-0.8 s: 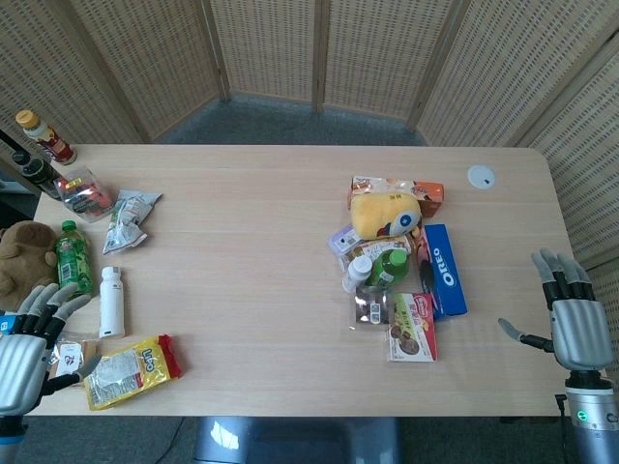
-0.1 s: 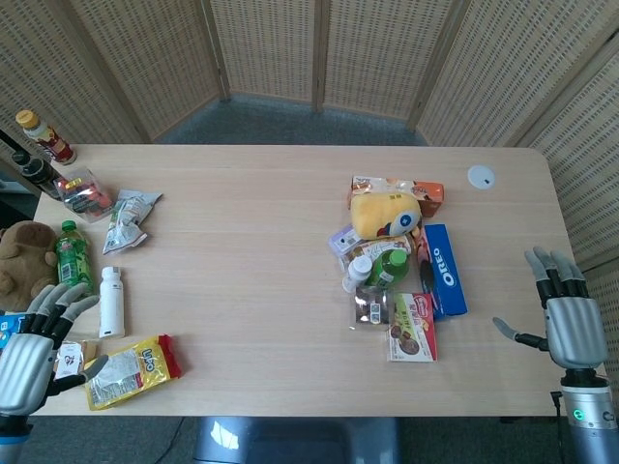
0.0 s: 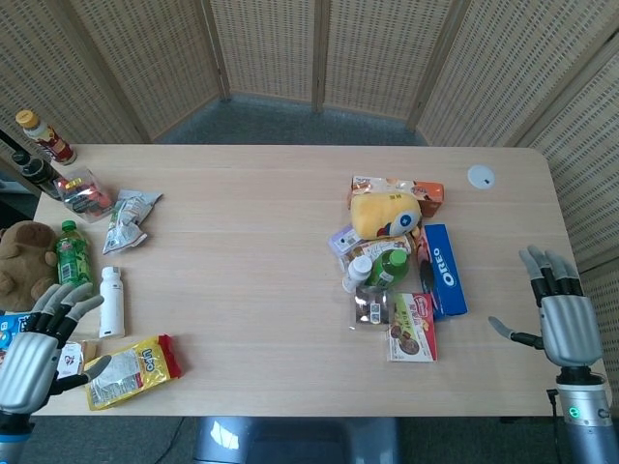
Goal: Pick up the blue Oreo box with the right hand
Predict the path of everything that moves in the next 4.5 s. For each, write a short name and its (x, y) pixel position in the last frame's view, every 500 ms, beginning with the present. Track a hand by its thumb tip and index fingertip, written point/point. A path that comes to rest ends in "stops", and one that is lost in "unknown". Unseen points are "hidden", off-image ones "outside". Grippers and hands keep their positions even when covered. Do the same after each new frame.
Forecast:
blue Oreo box: (441, 272) (441, 272) (441, 272) (441, 272) (442, 271) (446, 270) (448, 272) (452, 262) (453, 251) (448, 232)
left robot hand: (109, 357)/(103, 299) (117, 359)/(116, 301) stops
right robot hand: (489, 318)/(521, 251) (456, 312)/(481, 246) (439, 304)/(462, 242) (427, 297)/(449, 239) (431, 293)/(457, 240) (437, 292)/(458, 239) (445, 289)/(461, 238) (451, 282)/(466, 237) (455, 271)/(469, 232) (450, 255)/(462, 214)

